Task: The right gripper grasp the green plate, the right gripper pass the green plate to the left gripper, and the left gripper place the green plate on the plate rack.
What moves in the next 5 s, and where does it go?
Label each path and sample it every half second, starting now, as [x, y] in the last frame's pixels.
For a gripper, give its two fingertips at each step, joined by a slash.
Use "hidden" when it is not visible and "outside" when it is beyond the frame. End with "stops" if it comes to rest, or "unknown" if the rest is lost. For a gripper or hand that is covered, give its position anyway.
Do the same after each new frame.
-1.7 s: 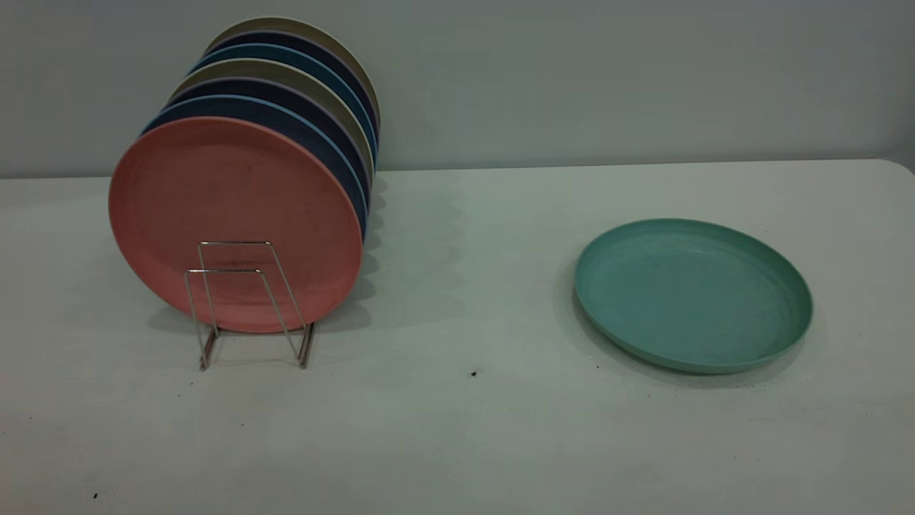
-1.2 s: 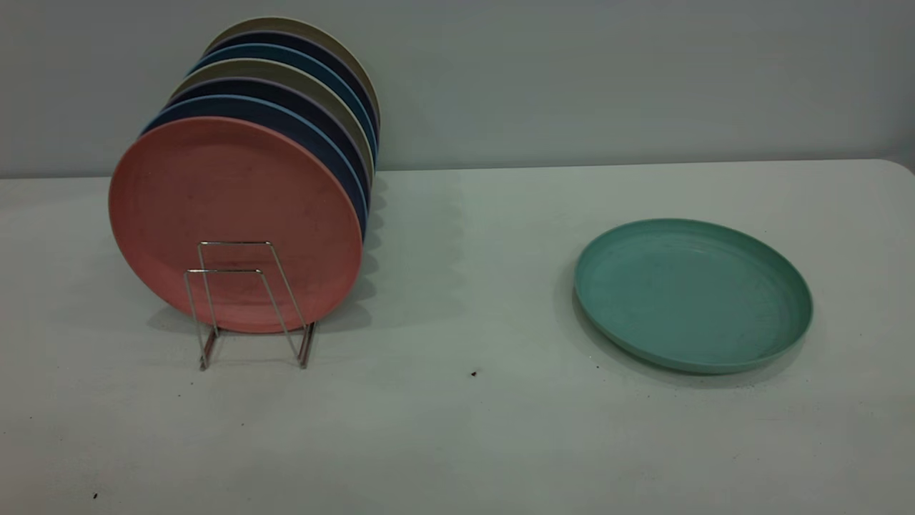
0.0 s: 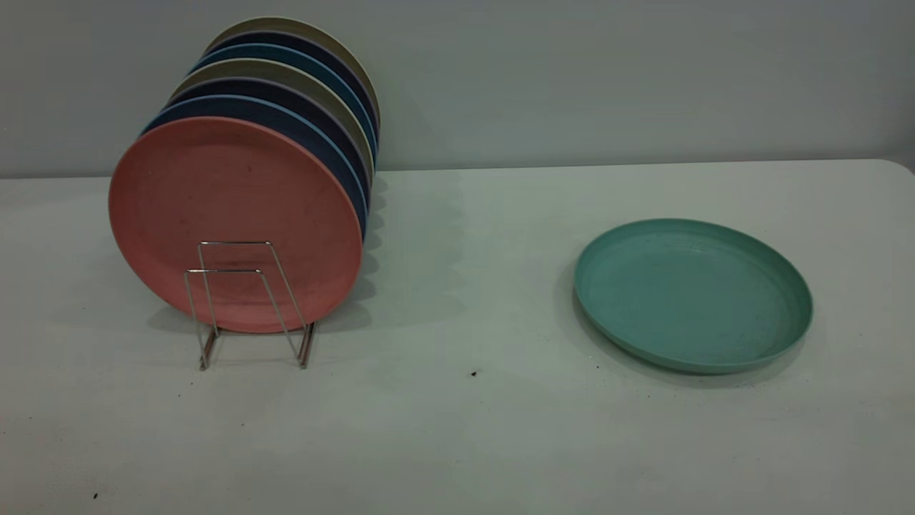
green plate: [693, 295] [693, 295] [693, 295] [693, 295] [688, 294] [674, 293] [661, 291] [634, 281] [584, 255] [541, 233] [465, 191]
robot's left gripper: outside outside outside [233, 110]/[278, 109] [402, 211]/[450, 213] [405, 222]/[453, 225] [405, 222]/[454, 225] [415, 208]/[466, 203] [429, 227]/[471, 218] [444, 215]/[450, 214] [417, 160]/[422, 160]
robot's right gripper: outside outside [890, 74]/outside [756, 198]/[804, 212] [811, 255]/[852, 276] [789, 288]/[822, 310] [760, 304]/[774, 314] [713, 284]/[714, 285] [639, 243]/[640, 244] [633, 225]/[639, 231] outside

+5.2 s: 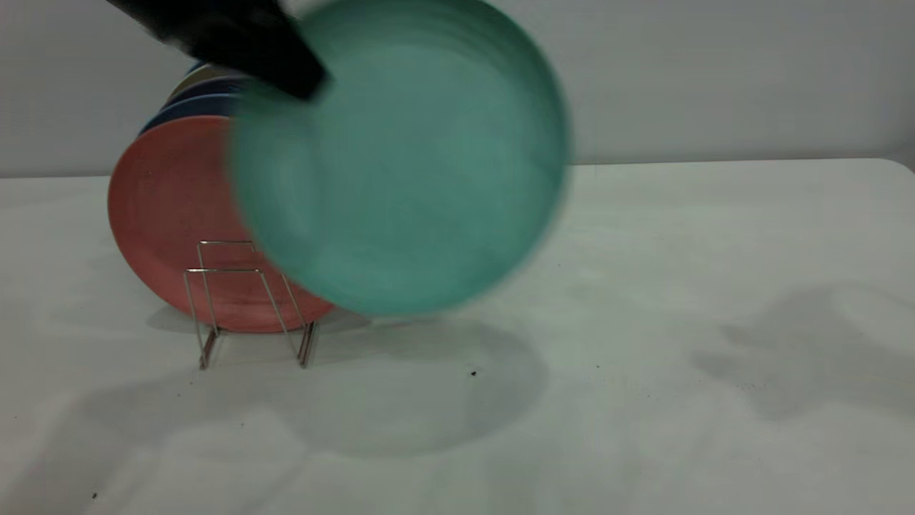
green plate: [399, 153] [166, 122] [160, 120] [160, 121] [173, 139] [184, 169] [197, 207] [205, 224] [218, 244] [222, 250] [222, 250]
robot's left gripper: [304, 77]/[307, 78] outside outside outside/[131, 6] [146, 33]/[145, 39] [160, 70]/[160, 78] [164, 63]/[160, 102] [162, 78]/[161, 116] outside outside outside

